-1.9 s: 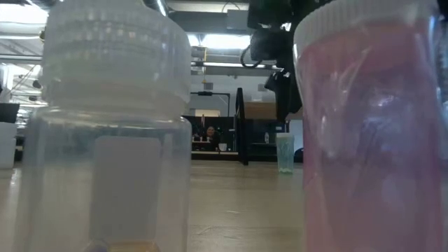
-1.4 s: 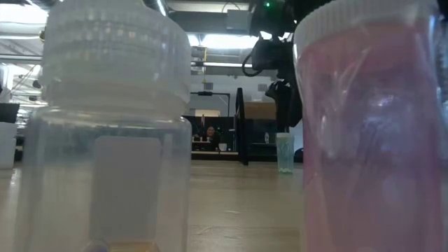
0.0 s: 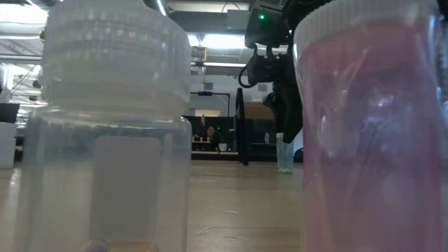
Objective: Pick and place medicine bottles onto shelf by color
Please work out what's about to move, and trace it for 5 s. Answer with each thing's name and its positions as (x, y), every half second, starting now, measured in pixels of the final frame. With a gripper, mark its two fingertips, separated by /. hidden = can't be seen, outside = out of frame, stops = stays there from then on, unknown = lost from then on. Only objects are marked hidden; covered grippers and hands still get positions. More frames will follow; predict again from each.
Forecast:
green medicine bottle: (285, 153) (286, 152) (281, 112) (281, 82) (287, 66) (288, 82) (292, 89) (290, 97) (289, 98) stops
right gripper: (279, 142)/(288, 143) (281, 142)/(287, 143) (278, 101)/(282, 99) (280, 68)/(282, 66) (287, 50)/(290, 46) (286, 73)/(288, 71) (288, 80)/(290, 79) (286, 90)/(295, 87) (285, 91)/(294, 88) (283, 92)/(292, 89) (281, 93)/(291, 90)

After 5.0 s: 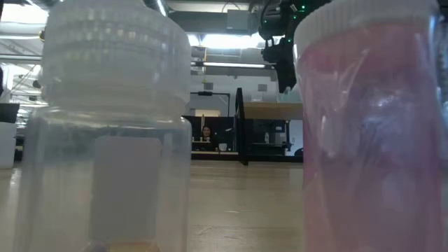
left gripper: outside outside outside outside outside outside outside (157, 73)/(173, 80) (156, 86)/(172, 93) (154, 109)/(172, 114) (153, 131)/(171, 134)
right gripper: (281, 93)/(291, 90) (281, 94)/(290, 92) (280, 94)/(291, 92) (279, 84)/(288, 85) (273, 48)/(282, 52) (264, 18)/(271, 21) outside outside outside outside outside

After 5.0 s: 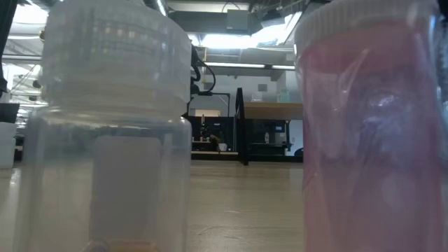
small clear medicine bottle: hidden hidden hidden hidden hidden hidden hidden hidden hidden (220, 41) (231, 50)
left gripper: (153, 131)/(171, 134) (156, 136)/(173, 139) (159, 140)/(176, 143) (164, 144)/(178, 145) (170, 147)/(181, 148) (169, 141)/(179, 142) (164, 129)/(174, 131) (159, 117)/(169, 120) (180, 76)/(183, 80) (214, 39)/(208, 44) (233, 42)/(225, 46)

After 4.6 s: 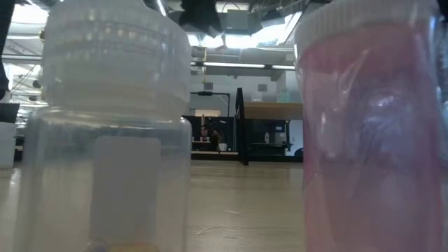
small clear medicine bottle: (220, 41) (234, 52) (249, 63) (261, 67) (266, 64) (261, 77) (257, 91) stops
left gripper: (221, 32)/(213, 37) (237, 44)/(228, 48) (252, 56)/(243, 60) (264, 60)/(255, 63) (268, 55)/(258, 59) (264, 71)/(255, 72) (259, 85)/(251, 86) stops

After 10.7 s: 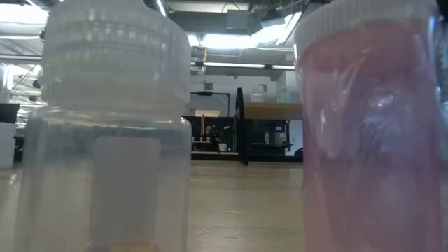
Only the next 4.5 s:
right gripper: outside outside outside outside outside (289, 62)/(438, 0) (288, 76)/(442, 8) (298, 150)/(442, 106) (294, 156)/(440, 122) (295, 156)/(426, 135)

